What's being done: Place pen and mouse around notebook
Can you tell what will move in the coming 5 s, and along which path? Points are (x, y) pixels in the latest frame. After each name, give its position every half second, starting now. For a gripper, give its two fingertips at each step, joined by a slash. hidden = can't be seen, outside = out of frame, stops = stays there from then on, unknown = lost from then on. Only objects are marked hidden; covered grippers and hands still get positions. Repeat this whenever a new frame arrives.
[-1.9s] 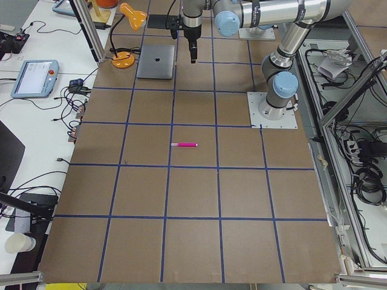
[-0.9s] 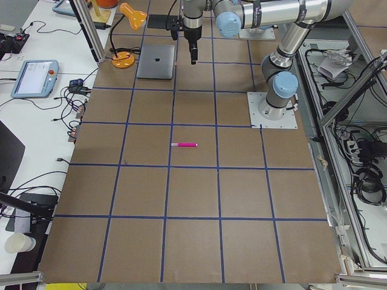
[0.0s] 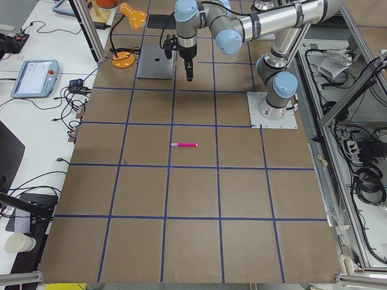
pink pen: (184, 145) (184, 145) (184, 145) (184, 145) (184, 145) (184, 145) (184, 145) (184, 144) (181, 139) (176, 129) (174, 98)
white computer mouse: hidden (189, 8) (189, 8) (189, 8) (189, 8) (189, 7) (184, 4) (180, 1) (172, 9) (163, 19) (163, 20)
right gripper: (190, 81)/(190, 77) (191, 103)/(192, 99) (184, 124)/(184, 119) (182, 133)/(183, 128) (182, 141)/(182, 136) (182, 148)/(182, 143) (183, 147)/(183, 143) (183, 147)/(183, 143) (181, 141)/(179, 138) (177, 132)/(175, 128) (176, 100)/(173, 98)
left gripper: outside outside (187, 4)/(187, 1) (188, 6)/(188, 2) (188, 8)/(188, 4) (188, 10)/(188, 5) (184, 7)/(184, 3) (179, 3)/(179, 1) (171, 11)/(171, 7) (162, 21)/(162, 16) (161, 18)/(161, 12)

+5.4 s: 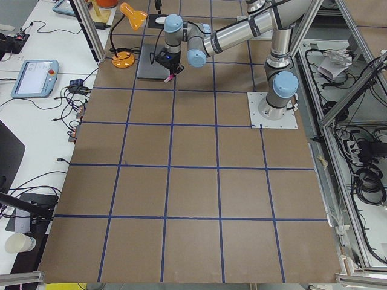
pink pen: (173, 74) (179, 65) (181, 62) (184, 59) (186, 60) stops
right gripper: (175, 76)/(171, 74) (181, 67)/(177, 66) (183, 63)/(180, 62) (186, 60)/(182, 60) (188, 61)/(184, 60) (190, 61)/(186, 61) (191, 59)/(184, 59) (187, 59)/(180, 59) (179, 63)/(177, 61) (173, 66)/(175, 63) (177, 64)/(178, 60)
left gripper: (160, 14)/(160, 10) (160, 6)/(160, 2) outside outside outside outside outside outside outside outside outside

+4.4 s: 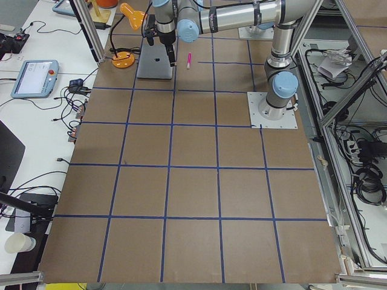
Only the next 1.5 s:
right gripper: (172, 66)/(174, 63) (177, 64)/(178, 60) (181, 62)/(182, 58) (184, 60)/(184, 56)

